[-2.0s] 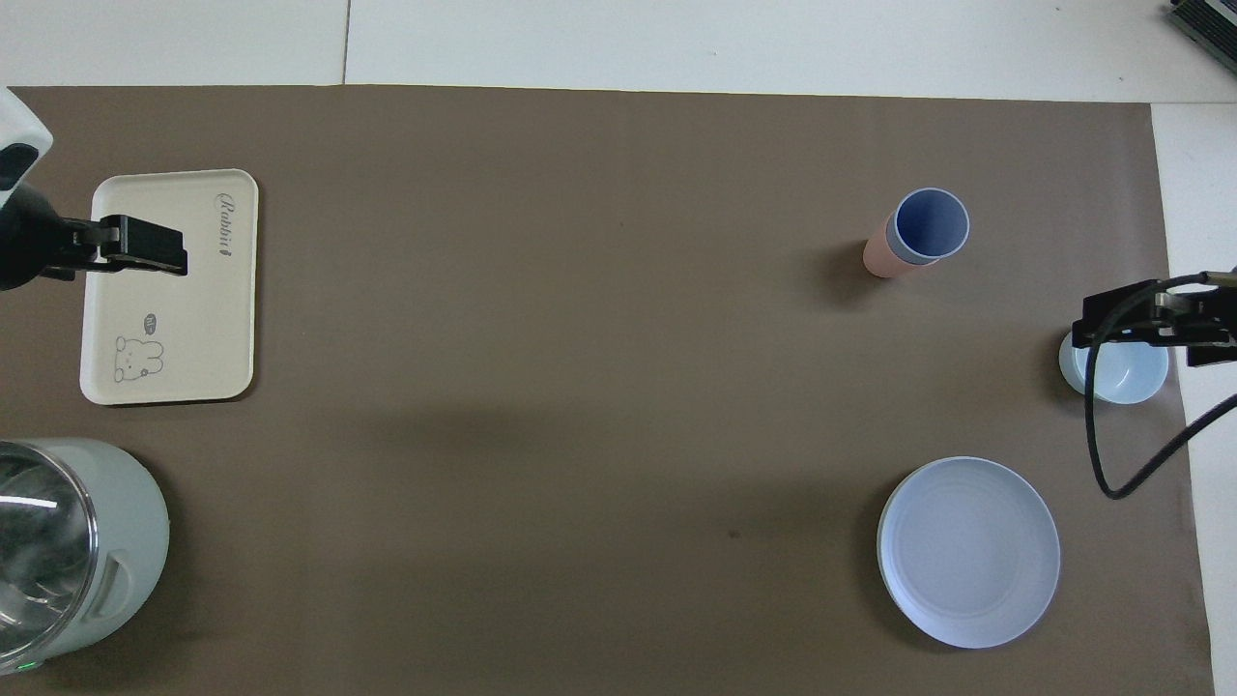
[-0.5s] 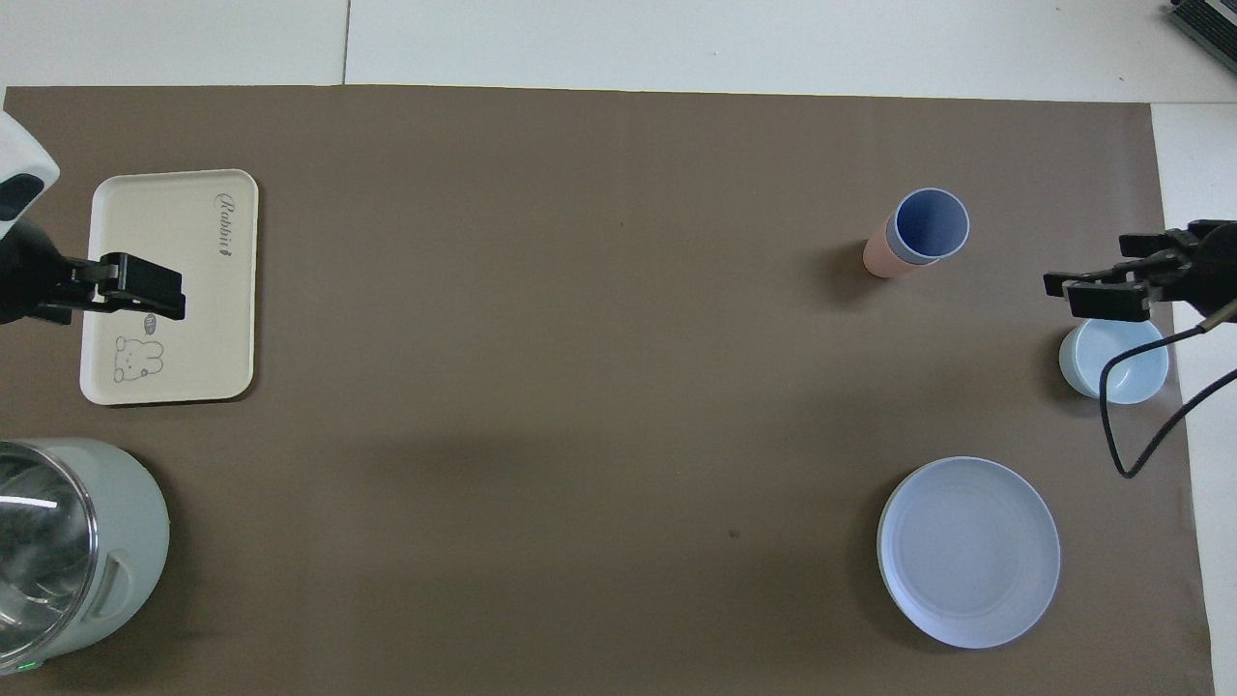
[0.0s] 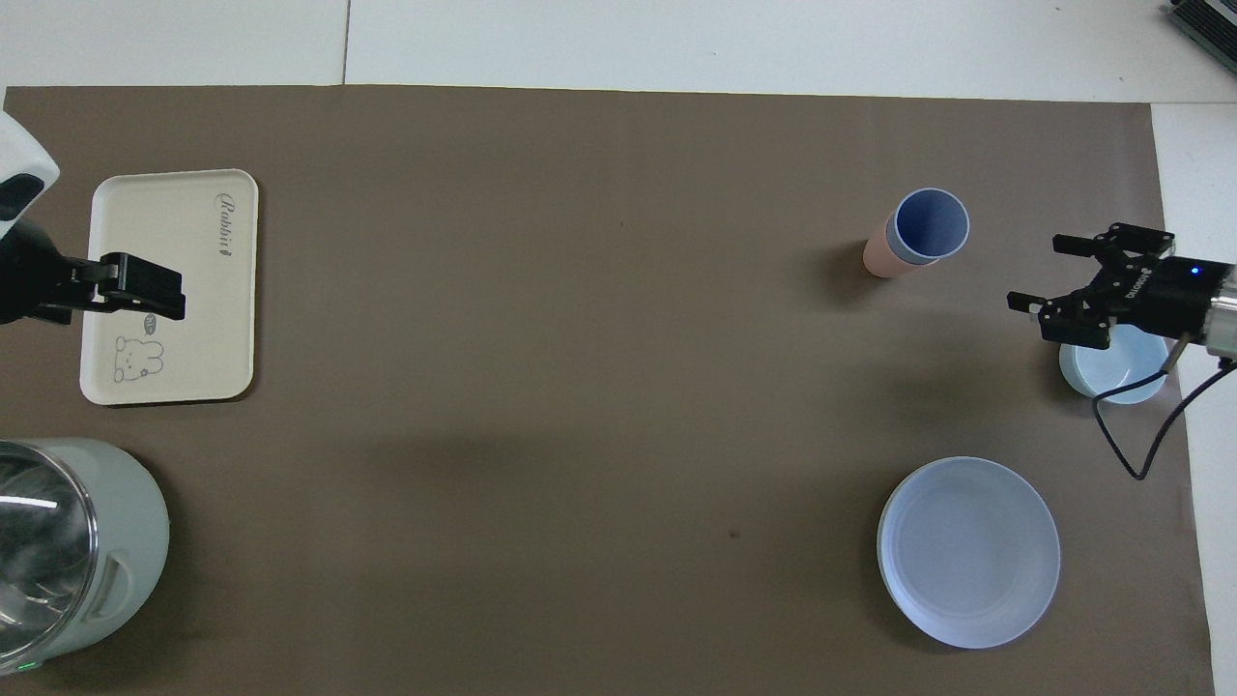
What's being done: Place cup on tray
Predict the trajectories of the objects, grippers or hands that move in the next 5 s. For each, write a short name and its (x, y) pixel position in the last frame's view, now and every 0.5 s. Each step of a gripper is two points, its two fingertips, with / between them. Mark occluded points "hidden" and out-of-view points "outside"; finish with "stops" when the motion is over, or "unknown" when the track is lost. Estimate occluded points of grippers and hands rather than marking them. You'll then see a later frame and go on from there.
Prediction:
blue cup: (918, 232) (918, 232) (918, 232) (918, 232) (922, 226) (918, 205) (880, 183) (813, 214) (720, 265) (688, 282) (689, 282)
pink cup: (906, 240) (906, 240) (906, 240) (906, 240) (908, 236) (907, 219) (876, 198) (817, 231) (731, 281) (702, 298) (704, 298)
robot's left gripper: (172, 306)/(65, 312) (172, 306)/(65, 312) (171, 306)/(65, 312) (171, 306)/(65, 312) (171, 306)/(64, 312) (173, 307)/(66, 312) (205, 307)/(99, 307) (319, 267)/(237, 292) (501, 177)/(448, 228) (625, 210)/(572, 247) (665, 278)/(629, 295)
robot's right gripper: (1055, 242)/(1011, 295) (986, 235)/(949, 287) (952, 230)/(915, 277) (926, 213)/(887, 260) (928, 205)/(887, 251) (920, 190)/(882, 230) (867, 167)/(823, 215) (831, 199)/(785, 256) (741, 256)/(694, 319) (729, 264)/(682, 329) (729, 263)/(682, 328)

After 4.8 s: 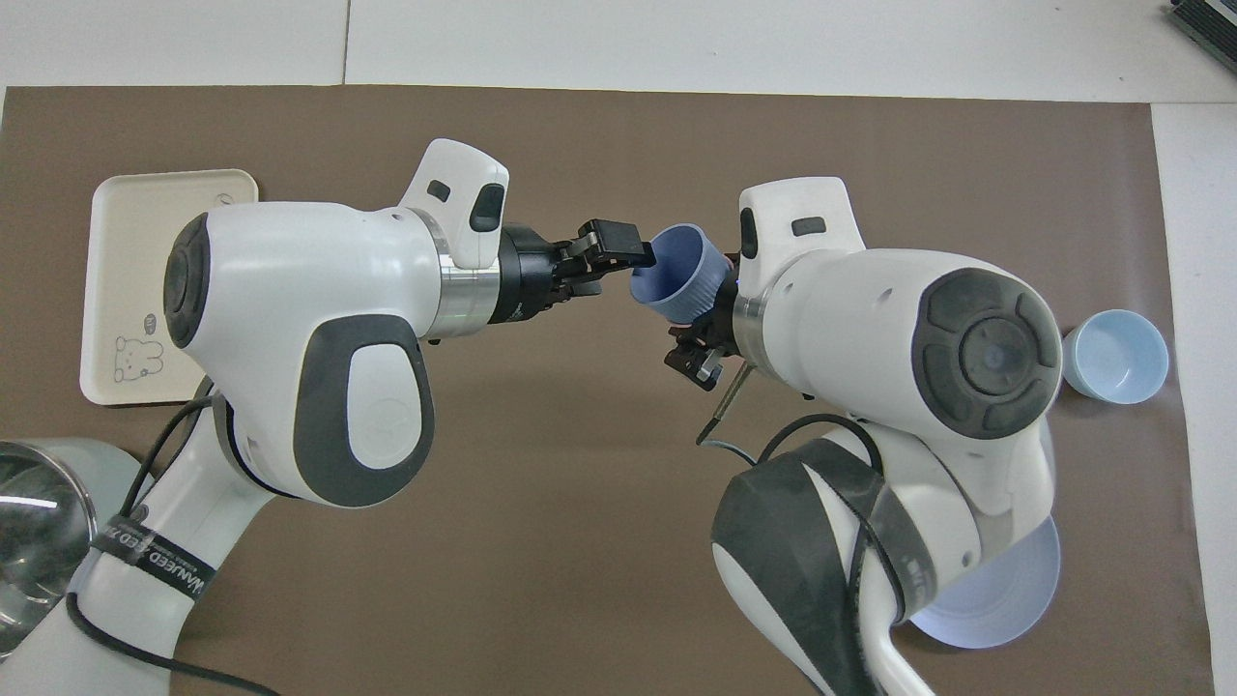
blue cup: (688, 282) (691, 282) (663, 247) (473, 202) (233, 207) (108, 227) (116, 223) (121, 224) (123, 231) stops
pink cup: (703, 298) (705, 298) (713, 298) (741, 280) (818, 234) (900, 197) (921, 198) (920, 222) (921, 248) stops
robot's left gripper: (647, 256)/(598, 283) (660, 285)/(645, 292) (644, 271)/(638, 274) (435, 180)/(430, 184) (211, 181)/(204, 182) (43, 226)/(36, 226) (79, 218)/(73, 219) (77, 224)/(71, 225) (87, 229)/(81, 230) (96, 224)/(63, 230) (111, 210)/(48, 220)
robot's right gripper: (730, 263)/(683, 328) (728, 265)/(682, 330) (730, 258)/(683, 323) (738, 253)/(690, 317) (828, 187)/(770, 239) (928, 163)/(886, 213) (925, 167)/(888, 216) (939, 205)/(910, 253) (931, 216)/(901, 265) (936, 211)/(903, 267) (1000, 189)/(964, 249)

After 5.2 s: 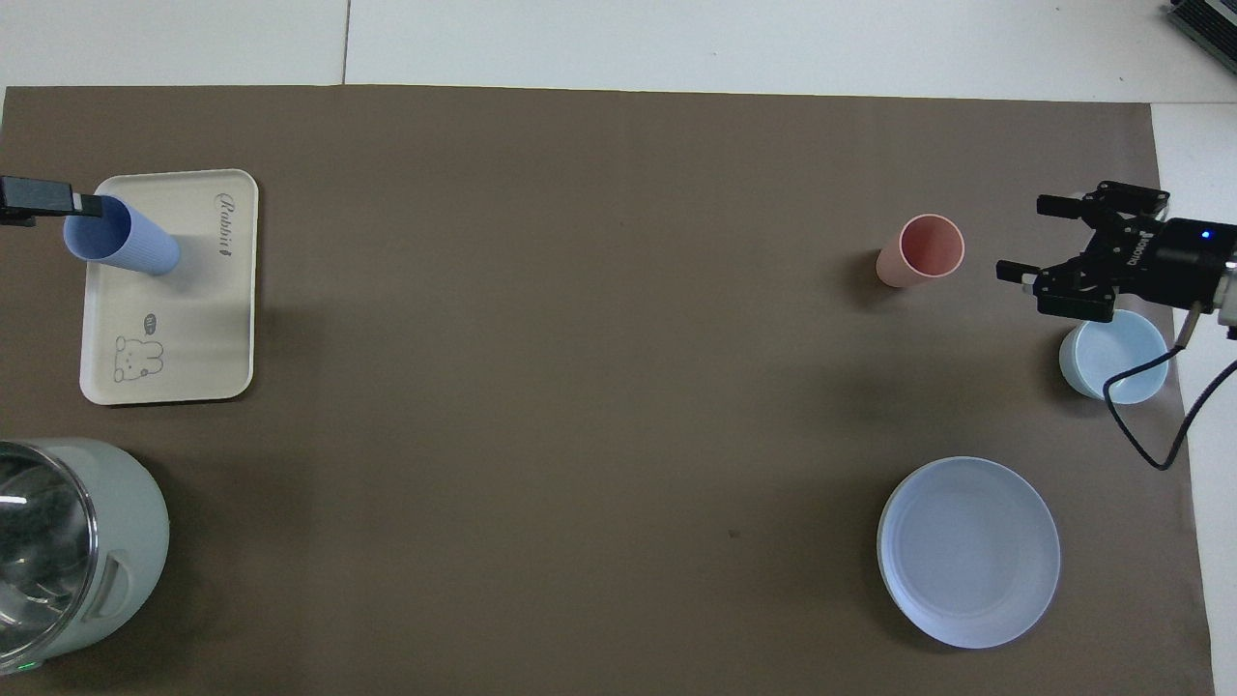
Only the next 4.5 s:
robot's left gripper: (95, 206)/(33, 215) (150, 256)/(66, 240) (156, 280)/(56, 258) (182, 277)/(80, 267) (194, 271)/(94, 265) (195, 270)/(96, 266) (202, 270)/(104, 266) (213, 288)/(116, 284) (231, 292)/(134, 283) (216, 317)/(112, 307)
robot's right gripper: (1032, 202)/(994, 263) (1038, 231)/(977, 282) (975, 268)/(893, 296) (1124, 309)/(1019, 311) (1230, 353)/(1116, 344) (1214, 354)/(1102, 346) stops

